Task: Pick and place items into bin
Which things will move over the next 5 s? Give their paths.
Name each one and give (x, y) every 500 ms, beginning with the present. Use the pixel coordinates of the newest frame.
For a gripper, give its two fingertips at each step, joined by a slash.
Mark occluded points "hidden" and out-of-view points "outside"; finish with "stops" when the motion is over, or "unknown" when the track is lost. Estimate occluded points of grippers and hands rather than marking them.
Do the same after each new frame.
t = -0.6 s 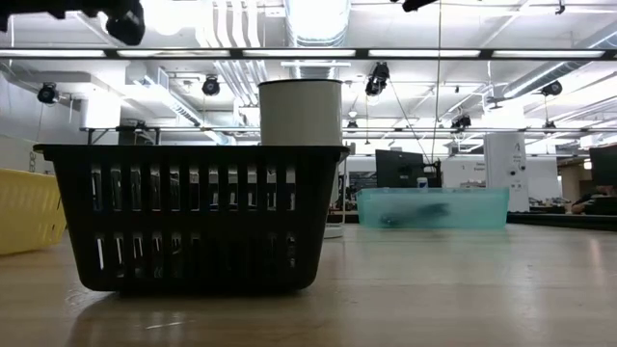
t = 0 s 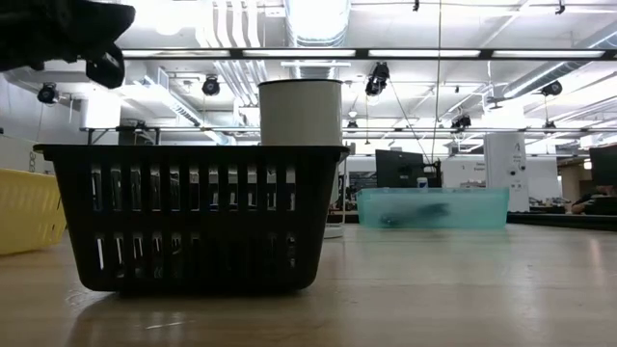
robot's left gripper: (135, 17)/(135, 17) (138, 25)/(138, 25) (142, 37)/(142, 37) (145, 51)/(145, 51) (146, 77)/(146, 77) stops
robot's right gripper: outside outside (402, 32)/(402, 32) (463, 44)/(463, 44) (473, 67)/(473, 68) (477, 91)/(477, 91) (486, 85)/(485, 85) stops

